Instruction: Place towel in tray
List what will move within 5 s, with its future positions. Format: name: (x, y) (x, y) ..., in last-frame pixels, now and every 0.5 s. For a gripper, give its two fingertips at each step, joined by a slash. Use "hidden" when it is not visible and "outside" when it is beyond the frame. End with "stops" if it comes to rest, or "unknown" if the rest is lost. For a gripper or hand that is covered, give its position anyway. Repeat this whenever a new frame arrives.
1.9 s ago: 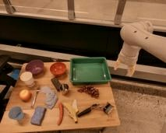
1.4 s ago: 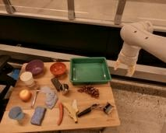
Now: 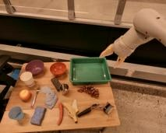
robot's right gripper: (105, 58)/(119, 68) (99, 57)/(114, 67) (92, 61)/(108, 69) (71, 68)/(88, 74) (66, 69)/(83, 76) (62, 70)/(79, 74) (47, 79)/(65, 79) (44, 81)/(62, 81) (40, 82)/(58, 82) (35, 87)/(52, 85) (32, 89)/(49, 86)

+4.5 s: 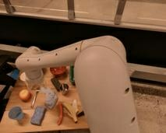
light blue towel: (50, 97) (50, 97) (50, 97) (50, 97) (50, 97) (50, 98) (50, 99) (50, 97) (51, 96) (55, 87) (60, 80)
robot's right gripper: (35, 87)/(52, 85) (32, 89)/(49, 86) (32, 89)/(48, 85) (37, 97)/(53, 94) (40, 99)/(55, 97) (42, 98)/(57, 96) (45, 98)/(59, 97) (50, 99)/(57, 98) (53, 97)/(54, 97) (55, 86)/(56, 86) (63, 78)/(64, 78)

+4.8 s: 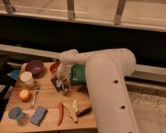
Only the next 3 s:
light blue towel: (60, 81) (60, 79) (62, 73) (69, 65) (80, 64) (84, 72) (84, 75)
robot's right gripper: (61, 80)/(62, 80) (63, 78)/(63, 78) (62, 73)/(63, 73) (69, 61)/(69, 62) (81, 60)/(82, 60) (84, 65)/(91, 71) (84, 68)/(93, 79)

